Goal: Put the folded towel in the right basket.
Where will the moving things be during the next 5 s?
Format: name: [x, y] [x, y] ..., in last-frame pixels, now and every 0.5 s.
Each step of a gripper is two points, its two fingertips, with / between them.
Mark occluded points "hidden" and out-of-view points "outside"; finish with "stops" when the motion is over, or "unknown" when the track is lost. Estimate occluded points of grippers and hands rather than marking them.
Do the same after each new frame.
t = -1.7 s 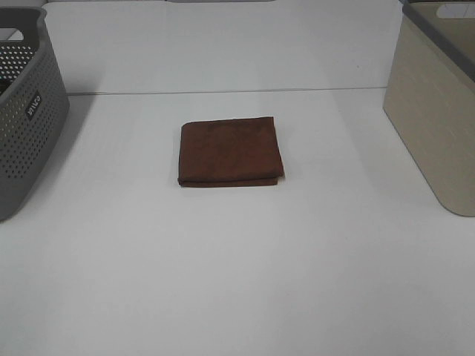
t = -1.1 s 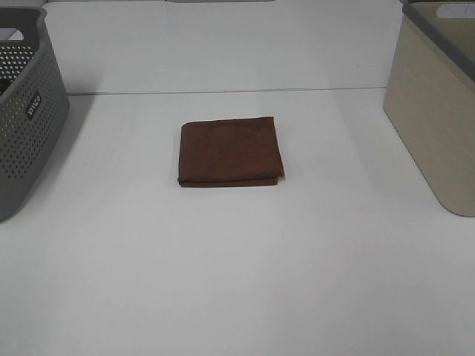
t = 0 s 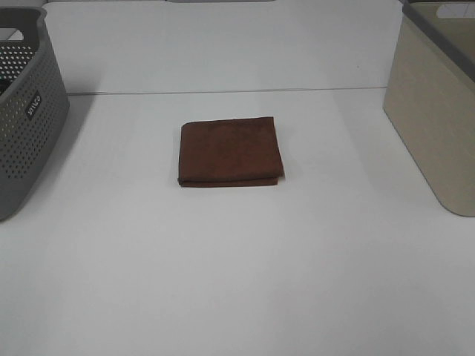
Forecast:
black robot gripper: outside outside outside outside outside outside outside outside outside [283, 90]/[322, 96] [264, 118]/[301, 129]

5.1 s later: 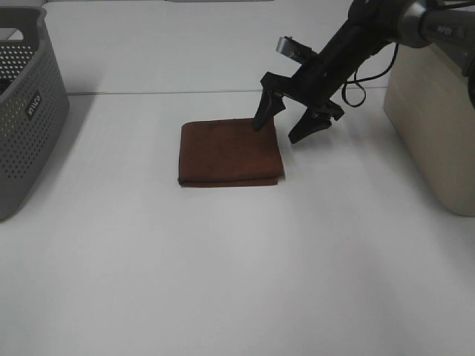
folded brown towel: [230, 152] [230, 152] [229, 152] [244, 127] [313, 51] [404, 5] hidden [473, 50] hidden hidden hidden
black robot gripper: [256, 129]/[292, 142] [247, 138]/[281, 146] [246, 148]/[270, 149] [252, 115]/[263, 113] outside outside outside outside outside outside outside

